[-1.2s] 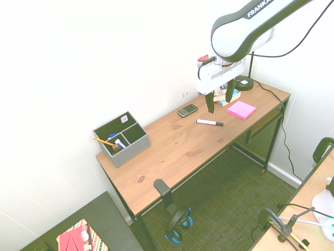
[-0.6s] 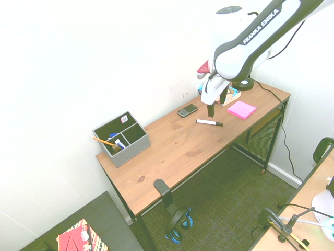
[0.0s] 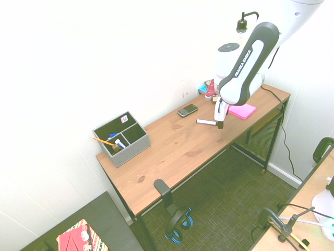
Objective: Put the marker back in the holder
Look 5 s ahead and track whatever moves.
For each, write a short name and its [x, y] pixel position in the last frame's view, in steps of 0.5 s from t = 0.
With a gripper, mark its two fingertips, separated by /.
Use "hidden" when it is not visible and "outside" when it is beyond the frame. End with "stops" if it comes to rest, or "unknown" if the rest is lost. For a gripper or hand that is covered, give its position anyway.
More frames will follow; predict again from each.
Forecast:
white marker with black cap: [210, 122] [210, 122] [210, 122] [210, 122] [208, 118] [201, 118] [173, 123] [139, 129] [137, 130] [136, 134] [135, 138]
robot gripper: [221, 128]/[226, 115] [216, 128]/[221, 116] [213, 127]/[217, 117] [213, 124]/[215, 120] [211, 120]/[213, 117] [203, 120]/[206, 117] [173, 125]/[177, 123] [136, 131]/[141, 130] [135, 132]/[139, 132] [134, 132]/[141, 133] [133, 133]/[144, 133]

